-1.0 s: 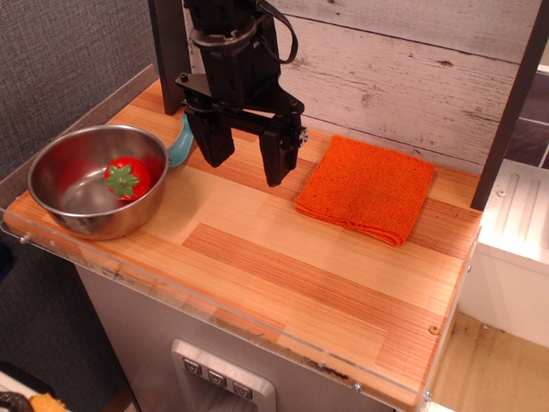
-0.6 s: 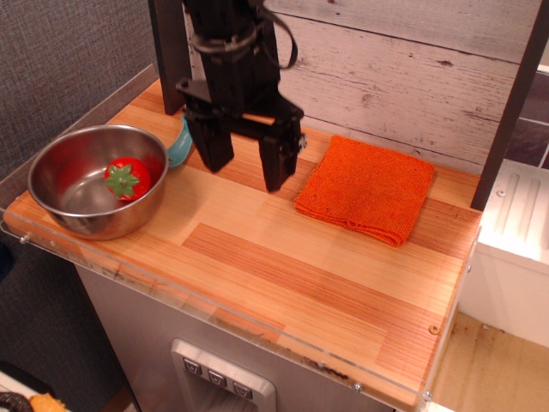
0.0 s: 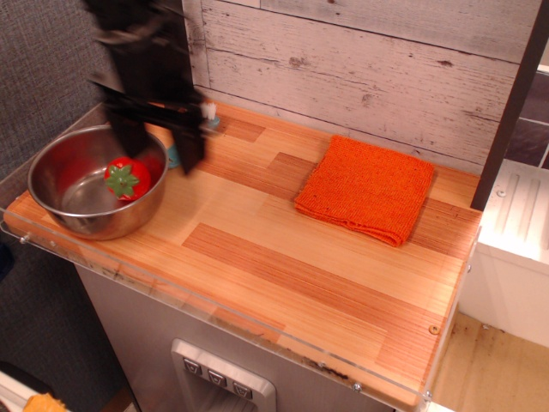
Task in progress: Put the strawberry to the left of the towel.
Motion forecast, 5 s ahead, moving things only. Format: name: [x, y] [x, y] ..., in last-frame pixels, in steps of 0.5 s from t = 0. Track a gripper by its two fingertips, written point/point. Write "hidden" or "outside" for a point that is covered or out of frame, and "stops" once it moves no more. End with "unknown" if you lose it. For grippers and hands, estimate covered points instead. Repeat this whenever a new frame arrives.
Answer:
red toy strawberry: [128, 179] [125, 179] [110, 179] [116, 166] [113, 143] [188, 149] [263, 155] [271, 157] stops
black robot gripper: [133, 154]/[188, 173] [72, 146]/[130, 159] [79, 179]/[135, 187] [86, 176]/[139, 181] [87, 158]/[138, 161] [161, 163]/[211, 167] [235, 167]/[283, 174] [244, 167]/[290, 175] [241, 173]/[293, 181] [215, 149]/[270, 160] [189, 125]/[247, 139]

